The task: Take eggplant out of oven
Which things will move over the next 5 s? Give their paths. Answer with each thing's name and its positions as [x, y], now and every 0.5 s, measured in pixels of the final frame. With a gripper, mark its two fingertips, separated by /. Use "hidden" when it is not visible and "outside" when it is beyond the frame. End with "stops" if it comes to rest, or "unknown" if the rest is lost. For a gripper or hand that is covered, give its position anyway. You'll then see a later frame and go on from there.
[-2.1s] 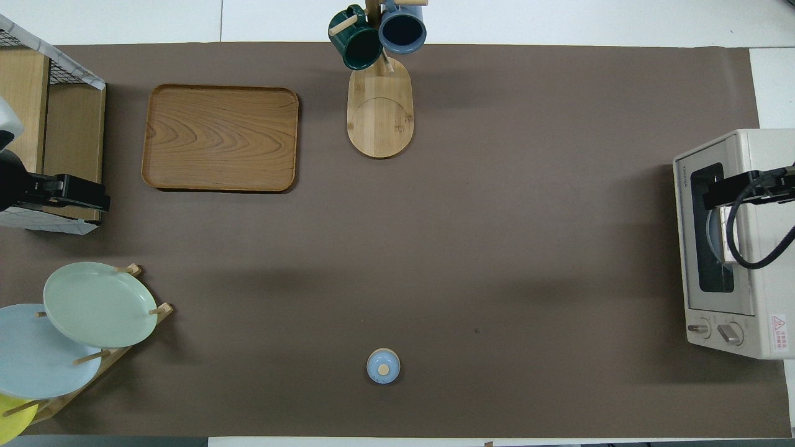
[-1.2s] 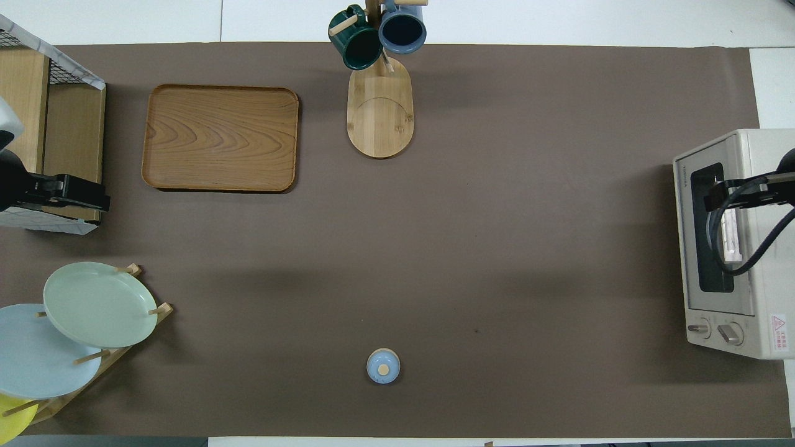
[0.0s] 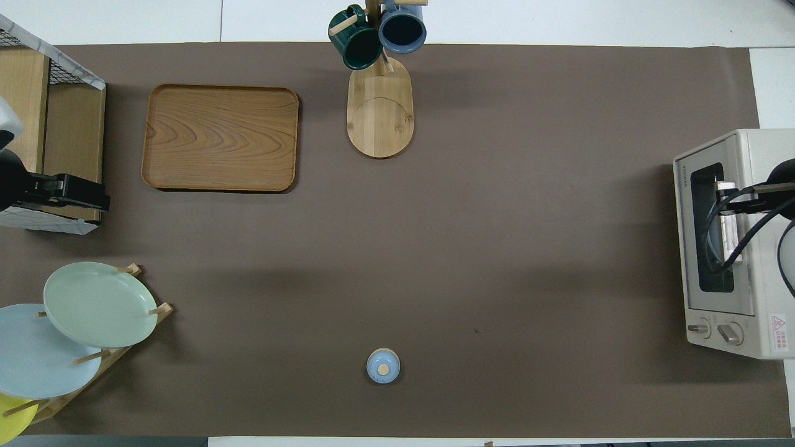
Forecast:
toaster oven door: [714, 226] [714, 226] [714, 226] [714, 226] [714, 226] [703, 226] [673, 228] [652, 231] [645, 233] stops
robot's right gripper: [724, 208]/[723, 208] [721, 204]/[721, 204] [718, 210]/[718, 210] [728, 225]/[727, 225] [730, 227]/[729, 227] [706, 223]/[706, 223] [653, 224]/[653, 224] [609, 224]/[608, 224] [594, 225]/[594, 225] [564, 214]/[563, 214] [617, 214]/[590, 212]

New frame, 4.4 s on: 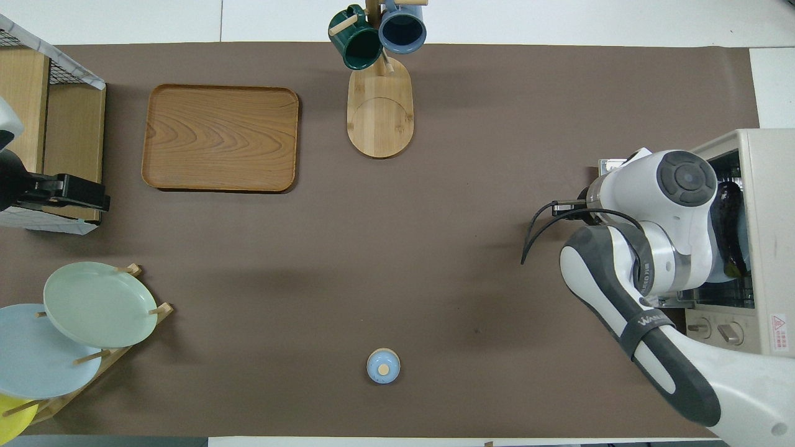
light blue plate: [728, 235] hidden hidden [703, 233] hidden hidden hidden [418, 238] [389, 236] stops
dark purple eggplant: [730, 228] hidden hidden hidden hidden hidden hidden [433, 244] [404, 242] [383, 230] [383, 230]
robot's left gripper: [101, 202]/[37, 201] [101, 202]/[37, 201] [102, 202]/[38, 201] [102, 202]/[38, 201] [101, 202]/[37, 202] [100, 201]/[36, 201] [97, 196]/[33, 196] [86, 188]/[21, 190] [83, 185]/[18, 187] [93, 182]/[28, 182] [191, 175]/[132, 169]
robot's right gripper: [569, 215]/[569, 215] [603, 214]/[577, 211] [668, 223]/[642, 219] [665, 230]/[646, 228] [662, 237]/[660, 237] [619, 219]/[618, 220] [492, 224]/[490, 224] [362, 243]/[361, 243] [345, 234]/[344, 233] [352, 214]/[332, 212] [431, 190]/[430, 190]

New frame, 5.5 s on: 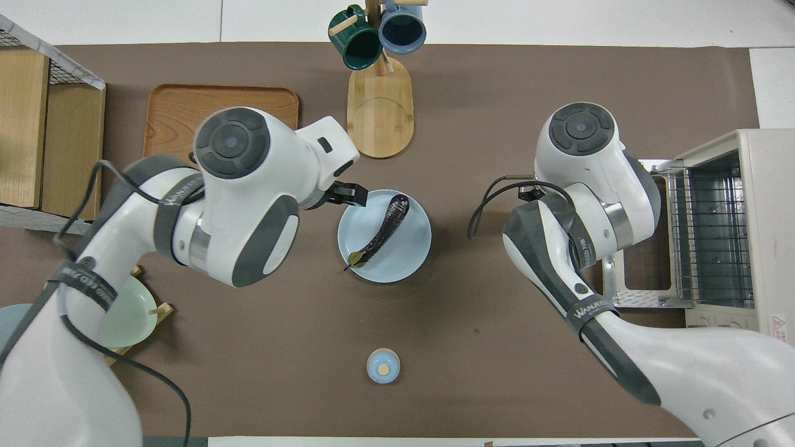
toaster oven door: [645, 233] [645, 233] [645, 233] [656, 231] [696, 226] [711, 226] stops
dark purple eggplant: [383, 230] hidden hidden hidden [249, 155] [198, 142] [201, 146] [198, 139] stops
robot's left gripper: [349, 195]/[300, 188] [407, 224]/[365, 218] [405, 228]/[369, 221] [388, 219]/[375, 217] [264, 147]/[248, 147] [210, 137]/[196, 138] [213, 139]/[199, 141] [207, 133]/[193, 133] [212, 125]/[175, 126] [135, 118]/[84, 127] [62, 178]/outside
robot's right gripper: [551, 203]/[550, 203] [585, 220]/[585, 220] [598, 224]/[598, 224] [643, 218]/[643, 218] [694, 217]/[691, 218] [719, 236]/[707, 236] [705, 233]/[677, 234] [756, 223]/[691, 228] [772, 197]/[705, 202] stops

